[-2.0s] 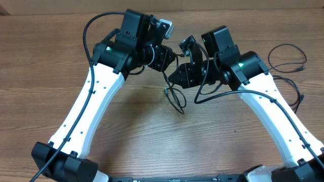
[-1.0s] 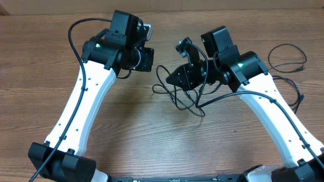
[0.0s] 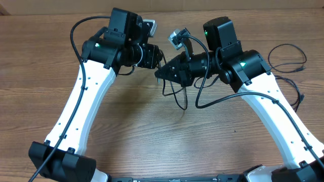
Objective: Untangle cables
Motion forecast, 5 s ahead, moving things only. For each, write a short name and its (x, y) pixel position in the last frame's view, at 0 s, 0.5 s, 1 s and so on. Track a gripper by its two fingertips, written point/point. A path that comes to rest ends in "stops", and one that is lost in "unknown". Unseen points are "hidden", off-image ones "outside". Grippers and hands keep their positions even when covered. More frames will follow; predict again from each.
thin black cable with silver plug: (171, 84) (169, 88) (164, 83) (160, 81) (155, 82) (152, 75) (149, 68) (151, 65) (162, 72) (263, 36) (187, 61)
robot's left gripper: (153, 56)/(162, 57) (151, 56)/(158, 58) (139, 55)/(147, 56) (141, 56)/(149, 62) (146, 59)/(147, 59) (138, 49)/(138, 49) (136, 47)/(136, 47) (140, 48)/(140, 48) (132, 50)/(132, 50) (109, 49)/(109, 49) (118, 49)/(118, 49)
robot's right gripper: (157, 74)/(157, 74) (158, 73)/(158, 73) (156, 66)/(156, 66) (153, 66)/(153, 66) (153, 67)/(153, 67) (182, 65)/(193, 64) (173, 74)/(186, 71) (169, 75)/(184, 71) (206, 66)/(206, 66) (256, 42)/(256, 42) (212, 38)/(212, 38)

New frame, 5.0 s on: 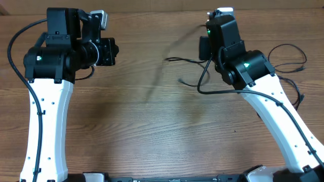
thin black cable with silver plug: (187, 61) (209, 57) (170, 72) (175, 70) (180, 68) (184, 79) (187, 90) (190, 98) (191, 100) (191, 102) (191, 104)
robot's left gripper: (118, 49)/(118, 49) (145, 60)/(151, 62) (168, 67)/(176, 74) (164, 61)/(172, 68) (164, 60)/(171, 67) (166, 63)/(169, 66) (163, 62)/(164, 63) (149, 68)/(157, 69) (157, 76)/(165, 73) (158, 78)/(166, 75) (169, 79)/(179, 76)
robot's right gripper: (212, 38)/(212, 38) (198, 30)/(198, 30) (181, 36)/(181, 36) (176, 40)/(176, 40) (177, 38)/(177, 38) (173, 38)/(173, 38) (175, 42)/(175, 42) (199, 79)/(199, 79) (175, 56)/(175, 56) (204, 90)/(204, 90) (217, 105)/(217, 105)

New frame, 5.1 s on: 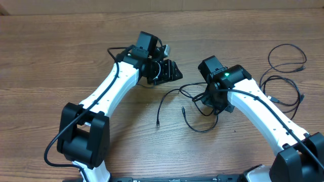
thin black cable with silver plug: (191, 104) (191, 104) (191, 105) (191, 105) (191, 105) (191, 105) (191, 104) (186, 100) (179, 87) (192, 92) (186, 81)
robot's left gripper: (172, 79)/(182, 76) (187, 95)/(195, 87) (194, 99)/(202, 90) (195, 95)/(200, 89) (193, 101)/(199, 94) (192, 104)/(200, 97) (195, 100)/(197, 98) (194, 96)/(194, 96) (149, 68)/(149, 68) (112, 64)/(112, 64) (109, 69)/(109, 69)
robot's right gripper: (217, 105)/(217, 105) (216, 105)/(216, 105) (216, 105)/(216, 105) (216, 105)/(216, 105) (216, 106)/(216, 106) (216, 106)/(216, 106) (216, 106)/(216, 106) (217, 107)/(217, 107) (220, 106)/(220, 106) (223, 98)/(223, 98) (212, 83)/(212, 83)

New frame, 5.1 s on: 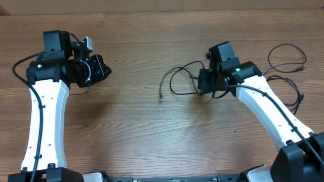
thin black cable with silver plug: (183, 78) (181, 81) (185, 85) (185, 85) (185, 85) (186, 85) (186, 85) (191, 86) (198, 88) (194, 90) (181, 94)
robot's left gripper: (111, 71)/(111, 71) (145, 84)/(154, 80) (180, 97)/(188, 91) (189, 98)/(195, 91) (192, 101)/(198, 94) (191, 104)/(197, 97) (189, 104)/(195, 98) (190, 104)/(195, 98) (194, 102)/(195, 101) (186, 99)/(186, 99) (146, 65)/(146, 65)
robot's right gripper: (202, 82)/(202, 82) (196, 84)/(196, 84) (212, 89)/(212, 89) (213, 89)/(213, 89) (213, 89)/(213, 89) (213, 90)/(213, 90) (213, 90)/(213, 90) (213, 90)/(213, 90) (213, 91)/(213, 91) (216, 92)/(216, 92) (220, 93)/(220, 93)

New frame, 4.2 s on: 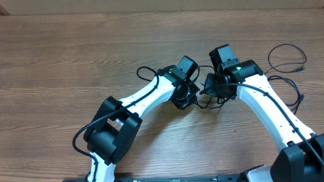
thin black cable with silver plug: (200, 88) (188, 92) (175, 96) (173, 94) (217, 73) (290, 53) (287, 75) (282, 76) (280, 76) (277, 77) (274, 74)
robot's left gripper: (194, 101)/(194, 101) (172, 80)/(172, 79) (134, 76)/(134, 75) (119, 91)/(127, 89) (100, 96)/(108, 93) (99, 94)/(107, 91) (99, 93)/(107, 90) (99, 87)/(110, 82) (90, 94)/(116, 89) (79, 112)/(107, 103) (69, 123)/(100, 115)
robot's right gripper: (213, 91)/(213, 91) (218, 93)/(218, 93) (221, 92)/(221, 92) (219, 83)/(219, 83) (266, 35)/(266, 35) outside (320, 63)/(321, 64) (272, 50)/(293, 63) (221, 65)/(246, 68) (220, 75)/(247, 78) (234, 89)/(263, 90)

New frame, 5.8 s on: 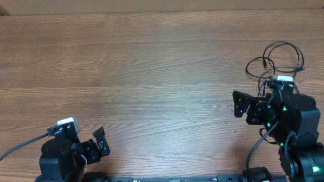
robot's left gripper: (73, 138)/(102, 129) (73, 138)/(103, 129) (73, 138)/(103, 130) (73, 138)/(103, 130) (73, 138)/(103, 130) (73, 138)/(103, 130) (73, 134)/(103, 126) (75, 118)/(103, 112) (79, 103)/(107, 101) (88, 107)/(115, 107) (88, 107)/(115, 107)
robot's right gripper: (236, 93)/(265, 95) (247, 86)/(277, 87) (246, 95)/(274, 93) (234, 101)/(261, 101) stops

